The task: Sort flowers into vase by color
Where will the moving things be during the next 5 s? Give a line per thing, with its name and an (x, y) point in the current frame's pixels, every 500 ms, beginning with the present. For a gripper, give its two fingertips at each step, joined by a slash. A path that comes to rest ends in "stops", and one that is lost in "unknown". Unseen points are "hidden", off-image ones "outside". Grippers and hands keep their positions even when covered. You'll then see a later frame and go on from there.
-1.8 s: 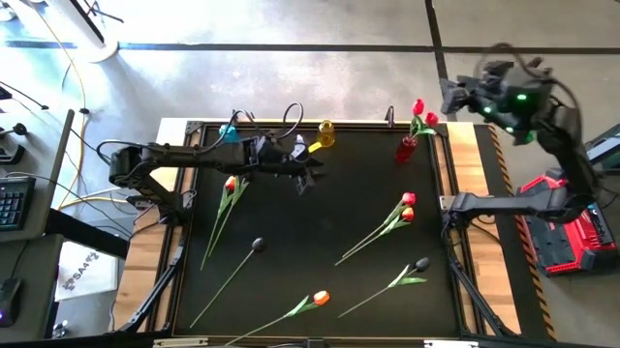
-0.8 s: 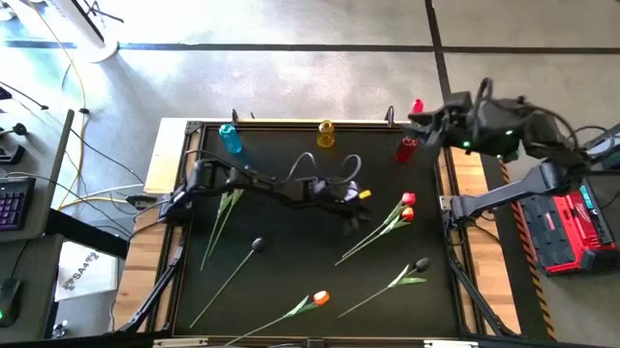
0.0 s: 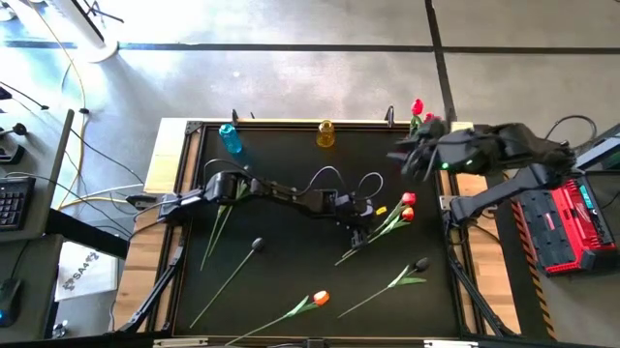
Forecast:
red tulip: (382, 225) (382, 225) (382, 225) (383, 227) (384, 210) (382, 160) (390, 119) (401, 132) (413, 133) (459, 104) (495, 82)
orange tulip: (380, 234) (380, 234) (380, 234) (381, 244) (382, 259) stops
robot's left gripper: (374, 224)/(375, 233) (372, 226)/(373, 235) (372, 226)/(373, 235) (369, 235)/(369, 237) (374, 214)/(374, 214) (368, 159)/(368, 159) (366, 132)/(366, 132) (371, 144)/(371, 144) (372, 153)/(372, 153) (366, 159)/(367, 167) (362, 160)/(364, 168)
robot's right gripper: (389, 155)/(397, 145) (377, 176)/(385, 165) (379, 177)/(387, 166) (380, 177)/(387, 166) (388, 165)/(398, 157) (414, 147)/(420, 141) (415, 145)/(421, 139) (410, 132)/(419, 122) (404, 128)/(406, 126) (463, 90)/(463, 90) (502, 71)/(502, 71)

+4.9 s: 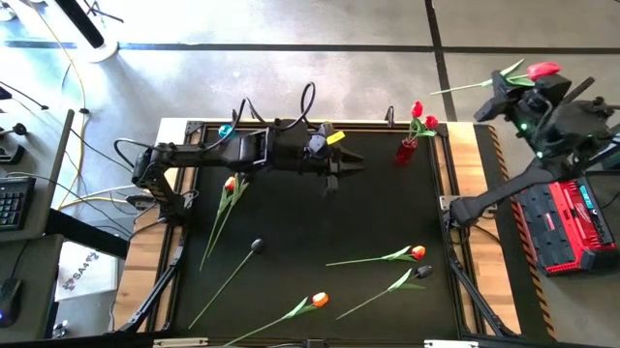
red tulip: (499, 80) (480, 90) (462, 100) (445, 108) (436, 105) (435, 106) (436, 108) (437, 109) (437, 110) (435, 112) (431, 116)
robot's left gripper: (362, 160)/(364, 168) (362, 158)/(364, 166) (362, 143)/(364, 149) (359, 151)/(361, 157) (357, 154)/(359, 160) (357, 154)/(359, 160) (357, 154)/(359, 160) (357, 153)/(359, 159) (357, 152)/(359, 158) stops
robot's right gripper: (497, 72)/(497, 72) (479, 95)/(479, 95) (469, 104)/(469, 104) (443, 98)/(443, 98) (435, 99)/(435, 99) (436, 97)/(437, 97) (435, 97)/(440, 97) (437, 97)/(443, 97) (435, 94)/(441, 93) (438, 94)/(439, 94) (434, 98)/(436, 98)

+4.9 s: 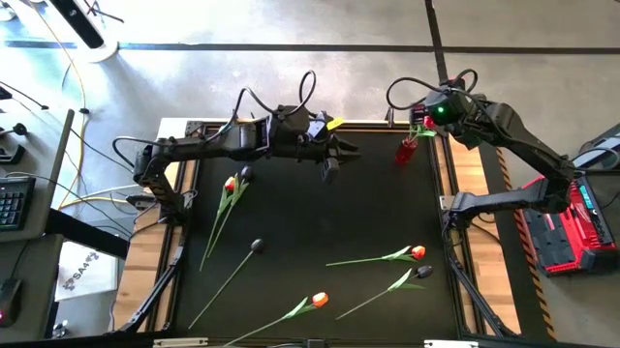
red tulip: (434, 114) (421, 124) (416, 129) stops
robot's left gripper: (356, 148)/(359, 154) (354, 145)/(357, 151) (342, 135)/(345, 141) (330, 132)/(332, 138) (316, 156)/(319, 162) (331, 190)/(332, 197) (284, 190)/(288, 196) (245, 188)/(250, 192) (232, 202)/(236, 204) (298, 198)/(300, 200) (357, 228)/(356, 232)
robot's right gripper: (436, 97)/(437, 97) (429, 98)/(444, 97) (437, 83)/(455, 83) (397, 82)/(407, 76) (358, 112)/(366, 102) (383, 141)/(392, 133) (380, 155)/(388, 147) (367, 167)/(376, 158) (368, 169)/(374, 161) (390, 150)/(396, 144) (382, 165)/(389, 159)

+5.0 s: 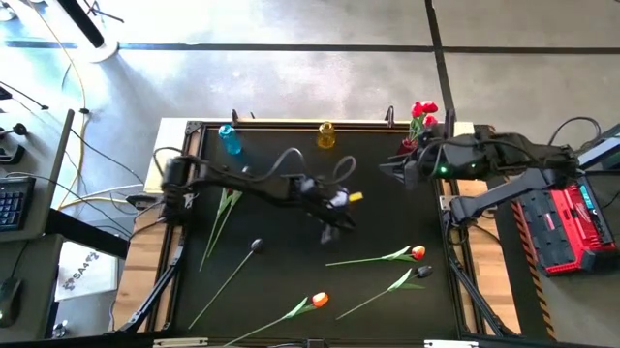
orange tulip: (382, 258) (382, 258) (382, 258) (381, 259) (370, 215) (357, 160) (349, 125) (348, 130) (341, 116) (340, 106) (341, 98)
robot's left gripper: (357, 228)/(356, 232) (366, 257)/(364, 265) (362, 258)/(360, 266) (360, 259)/(360, 260) (361, 224)/(361, 224) (328, 163)/(328, 163) (323, 146)/(323, 146) (323, 154)/(323, 154) (308, 167)/(310, 170) (297, 173)/(300, 177) (297, 173)/(300, 176)
robot's right gripper: (382, 165)/(389, 159) (388, 177)/(395, 173) (380, 188)/(389, 184) (373, 195)/(382, 190) (377, 190)/(385, 184) (376, 166)/(386, 160) (341, 135)/(352, 131) (343, 124)/(345, 123) (338, 108)/(338, 107) (339, 88)/(339, 88) (339, 85)/(339, 85)

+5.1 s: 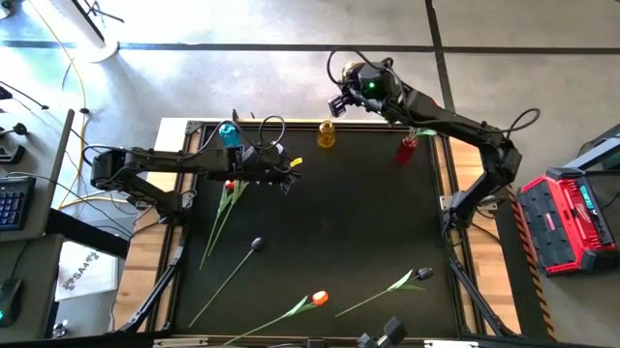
orange tulip: (341, 97) (335, 101) (328, 113) (320, 108) stops
robot's left gripper: (297, 173)/(300, 176) (297, 173)/(300, 176) (296, 175)/(299, 178) (298, 177)/(301, 180) (264, 183)/(268, 186) (229, 187)/(232, 189) (223, 205)/(227, 206) (223, 204)/(226, 205) (217, 203)/(226, 207) (219, 209)/(225, 211) (231, 205)/(232, 205)
robot's right gripper: (340, 82)/(340, 82) (336, 88)/(336, 88) (331, 96)/(337, 92) (335, 78)/(346, 67) (352, 94)/(361, 83) (344, 114)/(352, 103) (348, 116)/(358, 105) (347, 120)/(356, 109) (348, 128)/(358, 116) (351, 137)/(360, 125) (354, 137)/(363, 125)

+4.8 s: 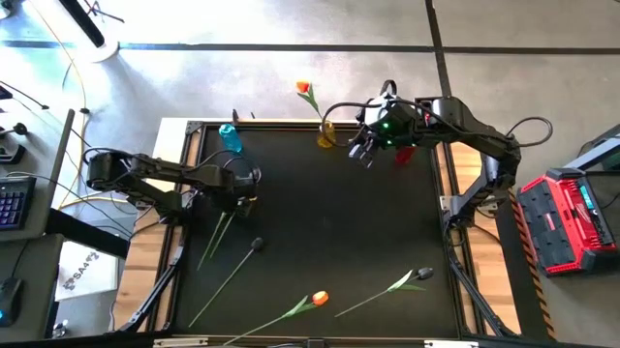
orange tulip: (221, 219) (237, 206) (267, 179) (285, 162) (287, 162) (288, 161) (306, 137) (324, 111) (336, 94) (343, 85) (347, 86)
robot's left gripper: (226, 209)/(226, 209) (242, 193)/(242, 193) (280, 162)/(280, 162) (288, 155)/(288, 155) (289, 157)/(289, 157) (289, 154)/(289, 157) (282, 152)/(286, 158) (273, 134)/(278, 138) (278, 139)/(283, 143) (284, 157)/(288, 160) (274, 167)/(279, 169)
robot's right gripper: (353, 138)/(362, 126) (357, 135)/(367, 123) (327, 147)/(335, 135) (299, 153)/(305, 141) (284, 156)/(289, 143) (285, 145)/(286, 144) (305, 117)/(305, 117) (321, 105)/(321, 105) (337, 82)/(337, 82) (344, 73)/(344, 73) (346, 78)/(346, 78)

